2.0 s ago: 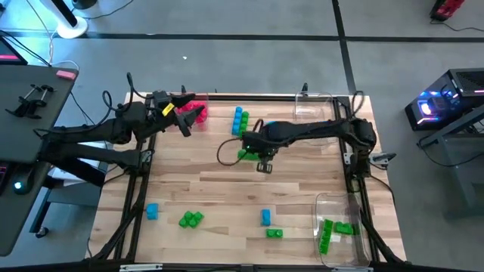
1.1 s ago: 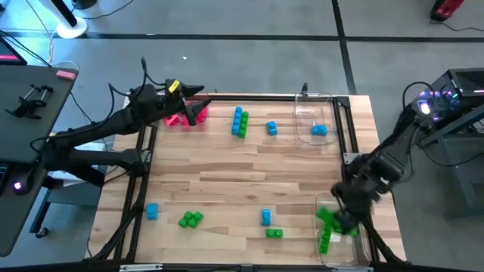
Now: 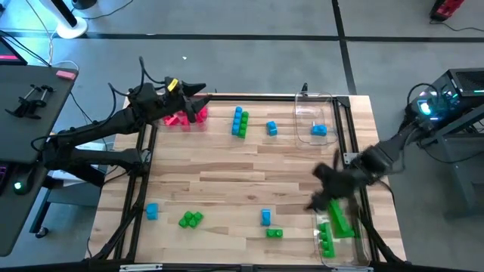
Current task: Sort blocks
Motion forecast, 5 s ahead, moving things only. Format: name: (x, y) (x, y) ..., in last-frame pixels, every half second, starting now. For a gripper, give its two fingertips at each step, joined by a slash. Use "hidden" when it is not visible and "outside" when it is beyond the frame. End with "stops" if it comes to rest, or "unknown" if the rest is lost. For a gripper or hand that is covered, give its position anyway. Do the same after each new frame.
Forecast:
small green block: (186, 219) (186, 219) (186, 219) hidden hidden (186, 219) hidden hidden hidden (217, 141) (250, 159)
robot's left gripper: (206, 85)/(212, 95) (212, 102)/(210, 110) (185, 177)/(190, 185) (179, 216)/(188, 225) (180, 216)/(189, 225) (188, 208)/(196, 218) (177, 213)/(187, 221) (179, 210)/(188, 220) (178, 203)/(181, 206) (206, 144)/(209, 147) (253, 164)/(253, 167)
robot's right gripper: (310, 206)/(314, 202) (252, 156)/(255, 151) (256, 128)/(258, 124) (260, 124)/(261, 118) (261, 126)/(263, 120) (261, 125)/(263, 120) (261, 125)/(263, 120) (261, 125)/(263, 120) (261, 126)/(263, 120) (271, 124)/(272, 119) (274, 141)/(277, 138)

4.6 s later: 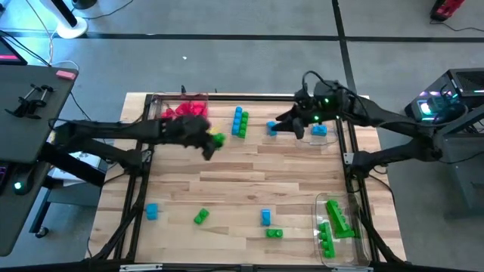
small green block: (217, 141) (258, 164) (299, 186) (317, 199) (318, 206) (320, 212) stops
long blue block: (237, 121) (237, 121) (237, 121) (237, 121) (237, 121) (237, 121) (237, 121) (237, 121) (237, 122) (258, 109) (280, 96)
robot's left gripper: (218, 141)/(220, 144) (258, 173)/(258, 176) (303, 193)/(302, 197) (332, 203)/(331, 208) (332, 196)/(330, 208) (304, 193)/(300, 193) (272, 125)/(274, 136) (234, 106)/(241, 113) (233, 116)/(242, 122) (240, 118)/(242, 120) (276, 93)/(278, 95)
robot's right gripper: (273, 124)/(275, 120) (274, 148)/(276, 146) (286, 157)/(288, 153) (287, 154)/(290, 149) (287, 153)/(290, 148) (289, 149)/(292, 143) (296, 140)/(299, 132) (295, 136)/(298, 129) stops

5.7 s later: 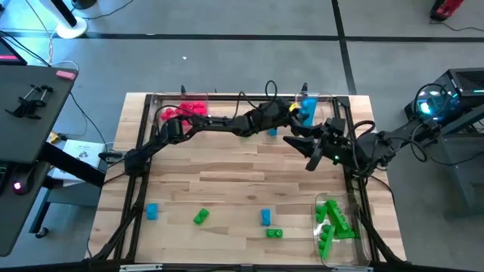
rounded blue block: (152, 212) (152, 212) (152, 212) hidden hidden hidden hidden hidden hidden (225, 131) (225, 130)
robot's left gripper: (304, 110)/(309, 114) (302, 107)/(307, 117) (227, 106)/(235, 116) (176, 148)/(186, 159) (147, 185)/(160, 195) (143, 206)/(158, 213) (149, 212)/(165, 216) (158, 210)/(170, 213) (177, 200)/(181, 202) (225, 140)/(227, 143) (232, 126)/(232, 130)
robot's right gripper: (289, 133)/(293, 126) (285, 138)/(288, 132) (285, 139)/(288, 131) (285, 139)/(288, 131) (285, 139)/(288, 132) (284, 141)/(288, 134) (284, 142)/(288, 134) (284, 143)/(288, 135) (285, 142)/(288, 134) (272, 145)/(275, 139) (239, 143)/(243, 139)

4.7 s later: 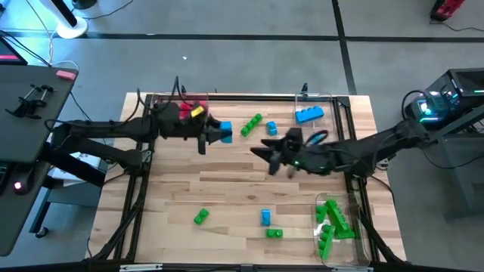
rounded blue block: (225, 131) (226, 130) (240, 134) (232, 128) (225, 122) (228, 122) (234, 122) (236, 122) (248, 117) (268, 115) (298, 116)
robot's left gripper: (231, 128)/(232, 132) (232, 125)/(232, 130) (246, 131)/(246, 135) (246, 127)/(245, 130) (227, 115)/(223, 118) (238, 113)/(237, 117) (243, 117)/(241, 122) (246, 118)/(244, 123) (240, 105)/(237, 114) (226, 114)/(223, 122) (242, 121)/(242, 126)
robot's right gripper: (257, 145)/(261, 141) (236, 140)/(241, 134) (233, 143)/(235, 136) (234, 142)/(235, 135) (243, 132)/(244, 124) (237, 131)/(241, 121) (235, 132)/(238, 123) (237, 125)/(238, 122) (240, 119)/(240, 119) (280, 118)/(280, 118) (317, 127)/(317, 127)

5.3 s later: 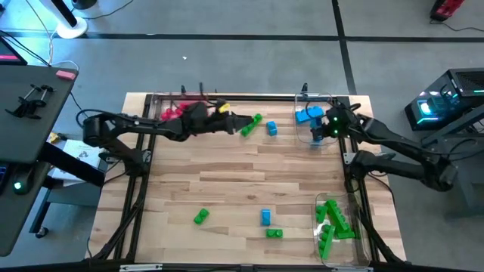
rounded blue block: (315, 116) (311, 119) (305, 124) (303, 125) (303, 125) (303, 125) (303, 125) (303, 125) hidden hidden hidden
small blue block: (271, 128) (271, 128) (271, 128) (271, 128) (273, 128) (281, 108) (300, 108) (314, 121) hidden hidden hidden
robot's left gripper: (251, 118)/(253, 120) (266, 116)/(270, 123) (248, 130)/(251, 137) (244, 133)/(245, 139) (242, 132)/(243, 138) (242, 130)/(242, 137) (242, 127)/(242, 133) (242, 128)/(242, 133) (239, 142)/(239, 147) (237, 162)/(237, 168) (212, 184)/(209, 193)
robot's right gripper: (319, 128)/(319, 128) (309, 124)/(316, 123) (278, 114)/(285, 112) (268, 124)/(276, 120) (270, 130)/(277, 127) (271, 113)/(273, 113) (315, 107)/(317, 106) (318, 117)/(323, 116) (285, 120)/(288, 116) (269, 189)/(268, 180) (260, 218)/(269, 216)

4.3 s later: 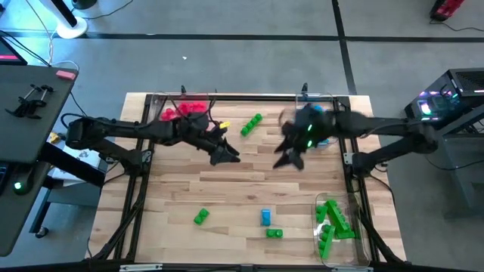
small blue block: (265, 217) hidden hidden hidden hidden hidden (306, 122) (306, 137) stops
robot's left gripper: (239, 154)/(240, 159) (218, 179)/(216, 187) (215, 184)/(212, 193) (212, 187)/(207, 196) (206, 158)/(199, 169) (222, 143)/(222, 150) (234, 126)/(237, 131) (239, 97)/(244, 102) (245, 111)/(252, 118) (244, 122)/(252, 128) (241, 126)/(249, 132)
robot's right gripper: (275, 160)/(275, 152) (259, 210)/(266, 204) (263, 219)/(274, 219) (265, 214)/(269, 213) (297, 164)/(297, 164) (321, 111)/(322, 110) (313, 113)/(319, 112) (301, 104)/(310, 104) (304, 103)/(312, 103) (301, 107)/(310, 107) (300, 111)/(308, 109)

